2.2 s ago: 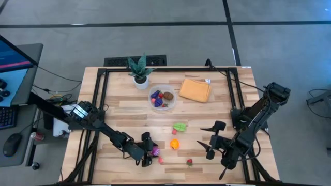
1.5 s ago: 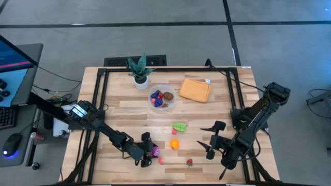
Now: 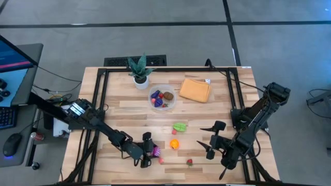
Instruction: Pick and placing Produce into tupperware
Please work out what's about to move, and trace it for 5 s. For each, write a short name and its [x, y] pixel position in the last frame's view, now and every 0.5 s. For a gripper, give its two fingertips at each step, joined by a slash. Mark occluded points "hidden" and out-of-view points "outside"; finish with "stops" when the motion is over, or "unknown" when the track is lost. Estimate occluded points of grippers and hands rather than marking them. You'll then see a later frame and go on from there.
purple striped toy onion: [156, 151] [158, 133] [161, 108] [163, 103] [166, 98] stops
robot's left gripper: [159, 147]/[159, 156] [161, 128]/[162, 137] [164, 104]/[166, 111] [163, 92]/[165, 98] [168, 94]/[170, 101] [167, 94]/[169, 101] [167, 94]/[170, 101] [168, 93]/[170, 101] [164, 106]/[165, 115] [151, 120]/[151, 130] [146, 125]/[147, 135]
robot's right gripper: [197, 140]/[201, 128] [197, 140]/[201, 128] [197, 140]/[201, 128] [197, 140]/[201, 128] [197, 140]/[201, 128] [198, 140]/[201, 128] [198, 140]/[201, 128] [198, 140]/[201, 128] [197, 139]/[201, 127] [197, 144]/[200, 132] [192, 162]/[193, 149]

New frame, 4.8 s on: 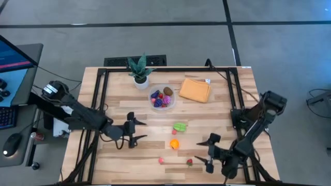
robot's right gripper: [195, 156]/[197, 143] [189, 165]/[191, 153] [187, 168]/[188, 156] [186, 170]/[186, 158] [187, 168]/[187, 155] [187, 165]/[187, 154] stops

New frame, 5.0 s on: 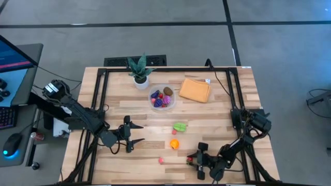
red toy strawberry: [190, 161] [189, 161] [189, 159] [185, 145] [177, 127] [173, 113] [170, 103] [168, 94] [167, 90] [165, 90] [162, 93]
robot's right gripper: [187, 163]/[187, 156] [187, 163]/[187, 157] [186, 163]/[187, 156] [182, 148]/[183, 141] [174, 129]/[176, 122] [169, 111]/[172, 106] [167, 97]/[170, 92] [166, 92]/[168, 87] [163, 91]/[165, 86] [164, 91]/[166, 87] [159, 94]/[161, 90]

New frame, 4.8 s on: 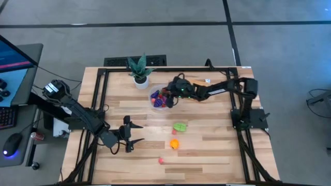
robot's right gripper: [161, 94]/[163, 89] [158, 95]/[160, 90] [158, 96]/[161, 89] [162, 103]/[163, 96] [171, 117]/[172, 109] [178, 125]/[178, 117] [180, 128]/[181, 120] [180, 130]/[181, 121] [180, 132]/[181, 121] stops

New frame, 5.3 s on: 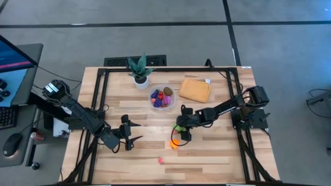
green toy lettuce: [179, 127] [179, 127] [179, 127] [179, 127] [179, 127] [179, 127] [180, 124] [181, 119] [182, 113] [181, 105] [178, 92]
robot's right gripper: [178, 133]/[179, 122] [178, 132]/[179, 123] [178, 132]/[179, 123] [178, 132]/[179, 123] [179, 132]/[179, 123] [179, 131]/[179, 123] [179, 131]/[179, 123] [179, 131]/[180, 123] [181, 122]/[182, 114] [179, 109]/[181, 101] [176, 95]/[178, 87]

